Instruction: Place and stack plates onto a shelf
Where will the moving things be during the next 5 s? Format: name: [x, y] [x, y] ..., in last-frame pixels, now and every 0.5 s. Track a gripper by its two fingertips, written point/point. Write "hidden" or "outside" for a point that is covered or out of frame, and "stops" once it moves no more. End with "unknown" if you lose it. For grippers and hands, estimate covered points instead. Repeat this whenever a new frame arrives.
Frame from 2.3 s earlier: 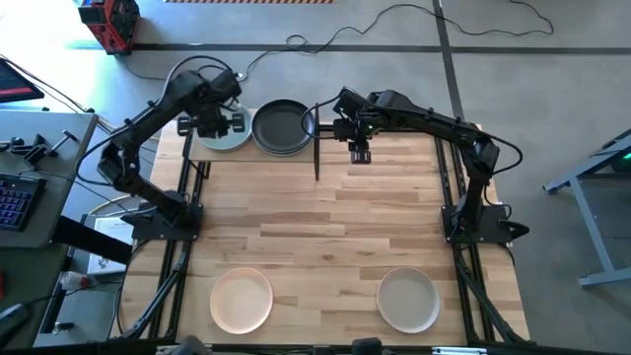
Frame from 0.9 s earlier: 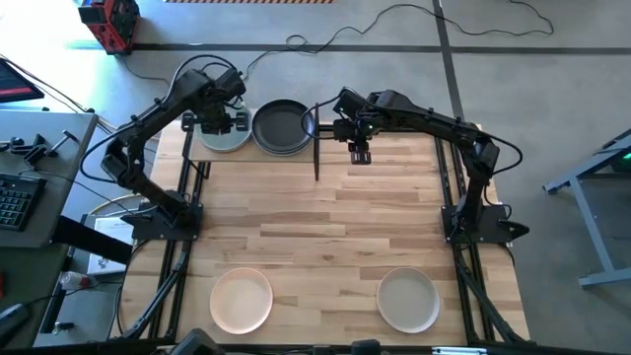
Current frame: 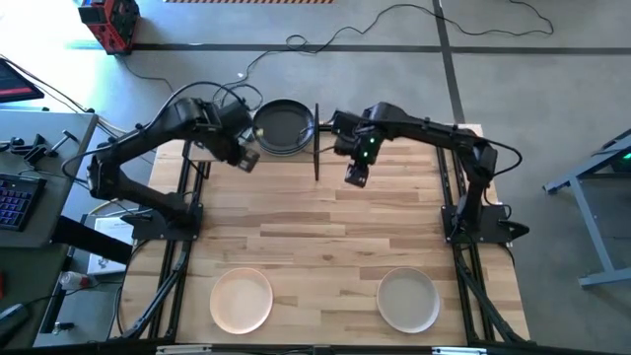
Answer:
robot's left gripper: [238, 159]/[240, 160] [241, 188]/[242, 190] [244, 204]/[245, 206] [252, 208]/[253, 210] [254, 208]/[255, 210] stops
robot's right gripper: [353, 178]/[356, 170] [350, 217]/[354, 208] [356, 253]/[362, 243] [368, 275]/[376, 267] [380, 306]/[388, 296] [385, 324]/[393, 315] [386, 328]/[394, 320] [387, 331]/[395, 323] [392, 327]/[393, 326] [394, 316]/[394, 316] [391, 317]/[392, 316]

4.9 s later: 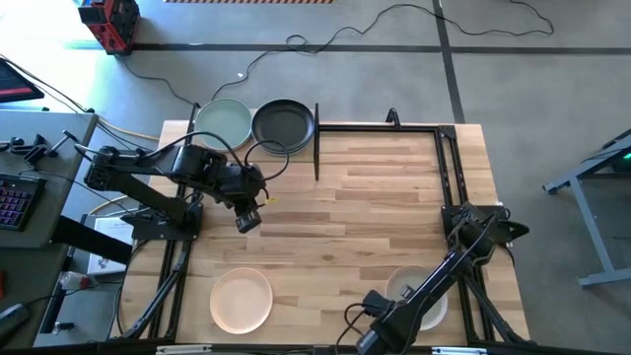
grey plate: [417, 298] [417, 298] [417, 298] [417, 298] [415, 299] [414, 293] [401, 268] [387, 211] [374, 169] [328, 175] [324, 179]
robot's left gripper: [256, 205]/[257, 207] [256, 205]/[257, 207] [256, 205]/[257, 207] [256, 205]/[257, 207] [256, 205]/[257, 207] [256, 205]/[257, 207] [257, 198]/[258, 201] [257, 186]/[259, 188] [256, 174]/[258, 175] [252, 174]/[257, 176] [272, 180]/[277, 182]
robot's right gripper: [392, 315]/[392, 315] [390, 319]/[394, 314] [388, 316]/[392, 312] [390, 315]/[394, 311] [392, 319]/[394, 317] [396, 313]/[396, 313] [386, 290]/[386, 290] [381, 243]/[381, 243] [375, 198]/[375, 198] [352, 196]/[352, 196] [348, 209]/[348, 209]

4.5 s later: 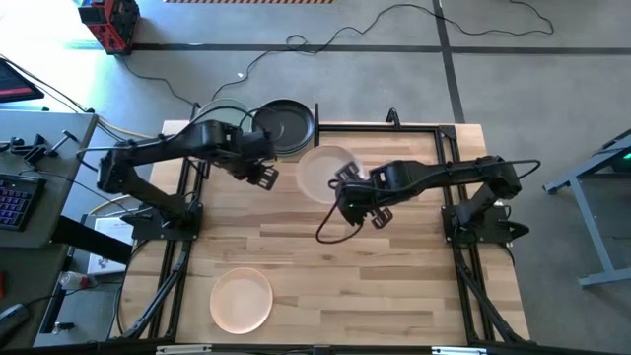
grey plate: [328, 175] [324, 179] [320, 183] [315, 187] [315, 187] [315, 186] [314, 189] [304, 187] [276, 157] [247, 128] [237, 125]
robot's left gripper: [252, 174]/[257, 176] [272, 180]/[277, 182] [286, 179]/[291, 179] [286, 180]/[292, 181] [288, 180]/[289, 180] [288, 180]/[288, 180] [286, 180]/[286, 180] [281, 176]/[281, 176] [253, 151]/[253, 151] [212, 129]/[212, 129] [193, 129]/[193, 129]
robot's right gripper: [352, 196]/[352, 196] [348, 209]/[348, 209] [348, 209]/[348, 209] [343, 205]/[343, 205] [345, 205]/[345, 205] [341, 205]/[341, 205] [342, 201]/[339, 198] [349, 194]/[345, 186] [360, 192]/[357, 183] stops

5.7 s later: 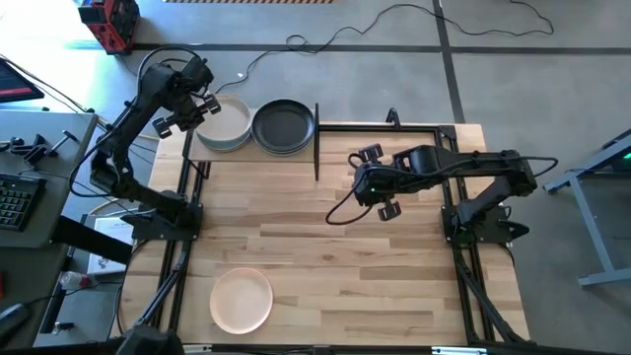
robot's left gripper: [194, 128]/[194, 128] [192, 128]/[192, 128] [196, 131]/[199, 130] [199, 134]/[205, 132] [214, 141]/[219, 141] [237, 173]/[241, 177] [239, 204]/[241, 210] [238, 230]/[238, 236] [227, 249]/[226, 256] [224, 264]/[223, 270] [225, 272]/[225, 278]
robot's right gripper: [365, 188]/[362, 179] [365, 183]/[363, 174] [366, 181]/[363, 172] [366, 184]/[363, 175] [365, 185]/[363, 176] [363, 193]/[364, 184] [366, 212]/[369, 204] [364, 224]/[368, 217] [364, 229]/[369, 222] stops

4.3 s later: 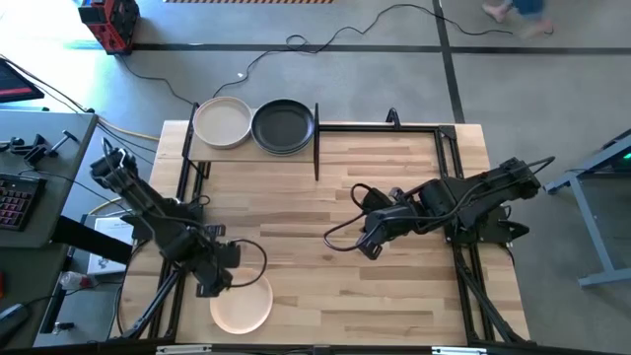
peach plate: [242, 300] [242, 300] [242, 301] [240, 302] [237, 304] [234, 304] [246, 279] [268, 237] [278, 190] [269, 134] [241, 89]
robot's left gripper: [225, 260]/[224, 267] [226, 273]/[226, 279] [224, 272]/[224, 278] [224, 272]/[224, 277] [224, 274]/[225, 279] [224, 278]/[224, 278] [232, 265]/[232, 265] [248, 226]/[248, 226] [255, 186]/[255, 186] [245, 140]/[245, 140] [215, 99]/[215, 99]
robot's right gripper: [361, 230]/[366, 223] [360, 230]/[365, 223] [360, 230]/[365, 223] [360, 230]/[365, 223] [359, 230]/[364, 223] [359, 230]/[364, 223] [358, 224]/[363, 217] [356, 207]/[361, 199] [357, 173]/[362, 165] [365, 151]/[368, 142] [365, 140]/[367, 132]

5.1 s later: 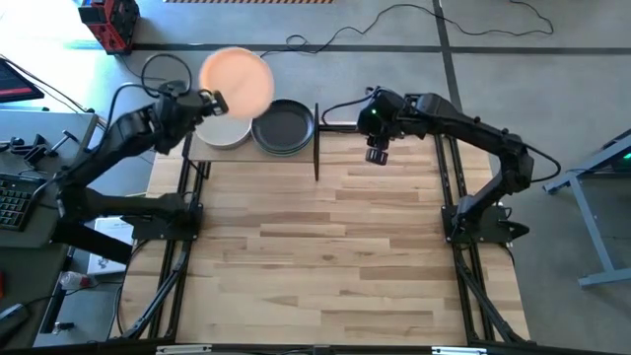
peach plate: [237, 84] [213, 97] [216, 103] [220, 108] [224, 113] stops
robot's left gripper: [209, 96]/[209, 96] [183, 112]/[183, 112] [192, 118]/[192, 118] [195, 124]/[195, 124] [197, 125]/[197, 125] [198, 130]/[202, 129] [203, 129]/[207, 128] [205, 134]/[210, 134] [205, 136]/[213, 134] [213, 133]/[220, 132] [224, 136]/[231, 140]
robot's right gripper: [366, 139]/[368, 130] [367, 137]/[369, 129] [369, 140]/[371, 132] [371, 141]/[373, 133] [371, 141]/[373, 133] [371, 141]/[373, 133] [372, 142]/[374, 134] [371, 146]/[372, 138] [370, 147]/[372, 139] [370, 149]/[371, 141] [360, 156]/[363, 149]

